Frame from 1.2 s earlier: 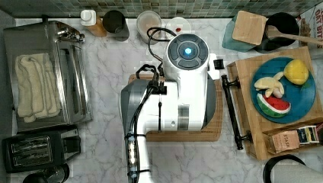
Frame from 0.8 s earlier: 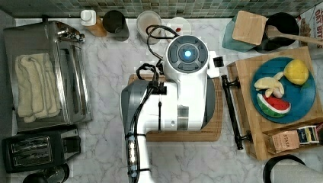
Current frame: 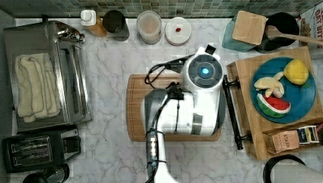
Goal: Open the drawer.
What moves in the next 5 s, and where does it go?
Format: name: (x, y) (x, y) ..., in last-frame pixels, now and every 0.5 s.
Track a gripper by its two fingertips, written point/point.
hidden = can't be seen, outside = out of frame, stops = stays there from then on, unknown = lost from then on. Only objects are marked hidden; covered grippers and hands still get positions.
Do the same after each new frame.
wooden drawer with black handle: (260, 107) (260, 107) (260, 107) (260, 107) (260, 107) (260, 107) (260, 107) (260, 107) (256, 108) (241, 111) (227, 115)
gripper: (202, 83)/(179, 89) (237, 97)/(214, 101) (254, 100)/(230, 102) (240, 106)/(217, 109) (237, 101)/(215, 106) (234, 104)/(213, 106) (234, 103)/(213, 104) (234, 105)/(214, 108) (227, 106)/(207, 110) (213, 108)/(193, 109) (186, 113)/(167, 114)

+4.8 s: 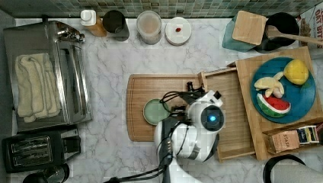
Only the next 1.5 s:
wooden drawer with black handle: (233, 113) (219, 117) (216, 117) (216, 117)
small green bowl: (156, 112) (143, 113) stops
gripper: (198, 110)/(179, 109) (180, 116)/(160, 119) stops

